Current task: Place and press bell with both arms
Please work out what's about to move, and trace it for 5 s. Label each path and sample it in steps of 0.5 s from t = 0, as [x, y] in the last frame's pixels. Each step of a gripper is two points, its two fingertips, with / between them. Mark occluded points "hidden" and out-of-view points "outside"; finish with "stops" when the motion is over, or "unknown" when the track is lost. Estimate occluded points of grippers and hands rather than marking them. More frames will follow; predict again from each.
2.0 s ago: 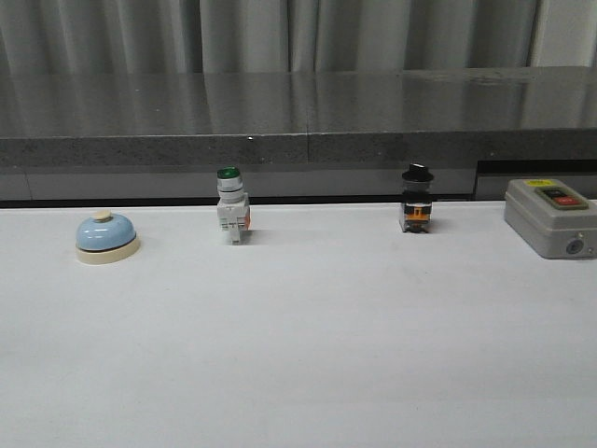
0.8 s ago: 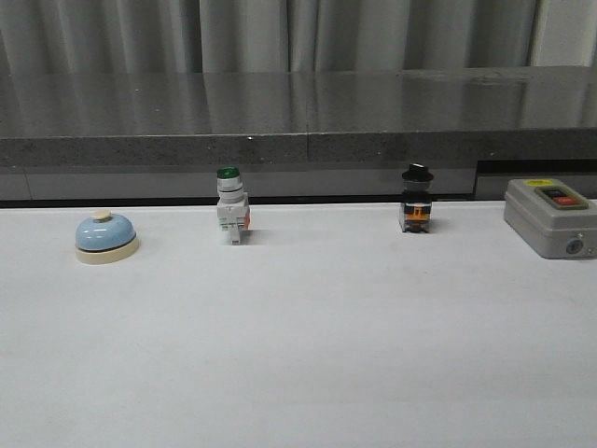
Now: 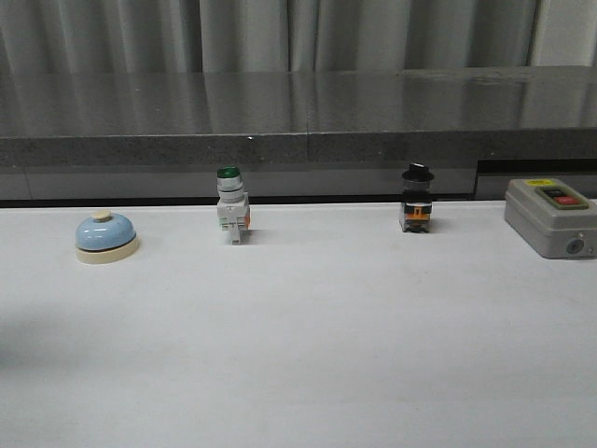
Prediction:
blue bell with cream base: [106, 238] [106, 238] [106, 238] [105, 237] [116, 229] [202, 201] [288, 172] [330, 204] [329, 240] [328, 269] [328, 269]
robot's left gripper: outside [33, 153]/[92, 147] [76, 208]/[128, 204] [81, 243]/[132, 240] [89, 238]/[127, 235] [126, 111]/[163, 108] [266, 125]/[305, 126] [320, 238]/[360, 249] [318, 260]/[360, 274] [327, 216]/[357, 223] [325, 125]/[325, 125]

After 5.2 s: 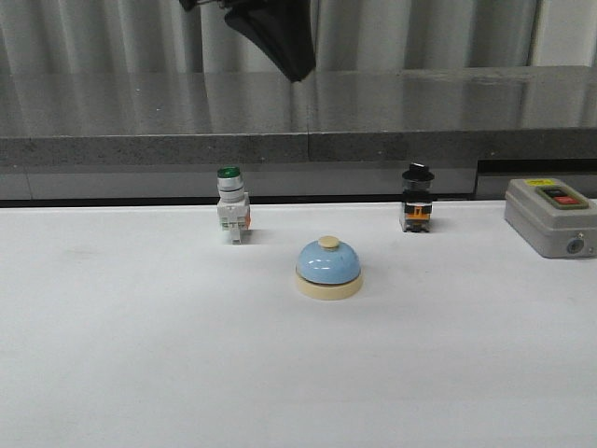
robot's left gripper: [299, 79]/[299, 79] [184, 37]/[185, 37] outside outside outside outside outside outside stops

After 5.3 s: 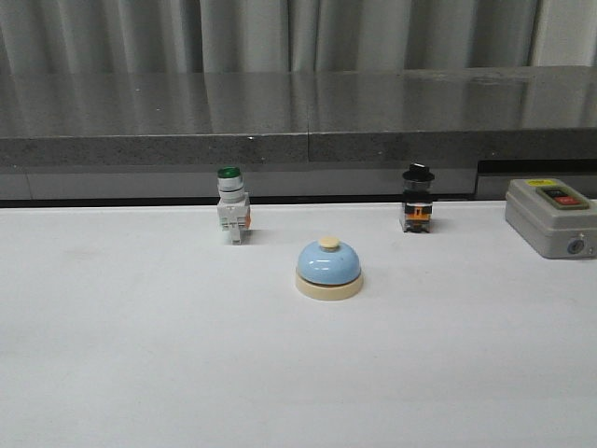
robot's right gripper: outside [495, 56]/[495, 56] [350, 145]/[350, 145] [329, 207]/[329, 207] [343, 135]/[343, 135] [531, 85]/[531, 85] outside outside outside outside outside

